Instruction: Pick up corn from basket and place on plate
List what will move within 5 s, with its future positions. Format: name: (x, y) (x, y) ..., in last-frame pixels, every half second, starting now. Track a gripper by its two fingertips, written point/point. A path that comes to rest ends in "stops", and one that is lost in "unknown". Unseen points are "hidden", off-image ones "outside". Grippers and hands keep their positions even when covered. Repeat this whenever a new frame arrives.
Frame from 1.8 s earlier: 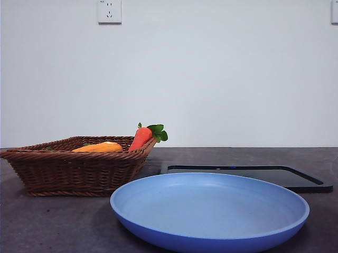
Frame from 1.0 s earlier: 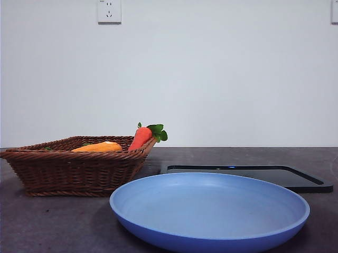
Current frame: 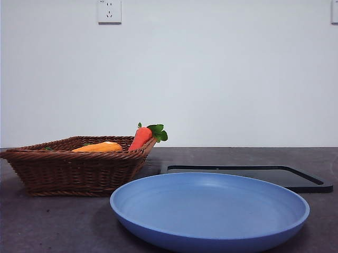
blue plate: (210, 212) (210, 212) (210, 212) (210, 212) (211, 212) (218, 166) (233, 46) (243, 18) (249, 31) (212, 95) (191, 109)
orange-yellow corn cob: (96, 153) (96, 153) (96, 153) (96, 153) (96, 153) (96, 153) (96, 153) (95, 154) (90, 142) (133, 56) (177, 81)
left gripper: outside outside outside outside outside outside (59, 101)/(92, 92) (82, 145)/(112, 145) (83, 141)/(110, 143) (121, 58)/(156, 51) (168, 82)/(204, 78)
right gripper: outside outside (329, 67)/(337, 78) (286, 140)/(305, 149) (261, 192)/(279, 199) (274, 151)/(278, 155) (289, 40)/(293, 44) (303, 14)/(307, 18) (311, 22)/(315, 26) (267, 86)/(271, 90) (246, 103)/(250, 106)

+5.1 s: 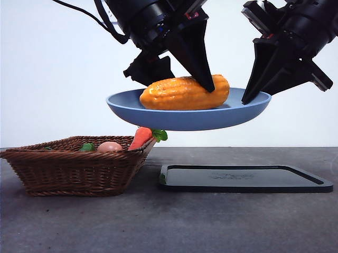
blue plate: (189, 109) (189, 106) (198, 108) (222, 132) (229, 163) (237, 168) stops
orange-yellow corn cob: (185, 93) (184, 89) (203, 93) (236, 122) (239, 158) (248, 163) stops
left gripper: (177, 95)/(212, 92) (175, 85)/(209, 76) (153, 43)/(187, 40) outside outside outside outside outside outside outside outside
right gripper: (245, 103)/(248, 106) (245, 102)/(249, 105) (256, 104)/(260, 107) (274, 125)/(278, 128) (275, 157)/(279, 160) (278, 163)/(291, 174) (296, 84)/(315, 94) outside outside outside outside

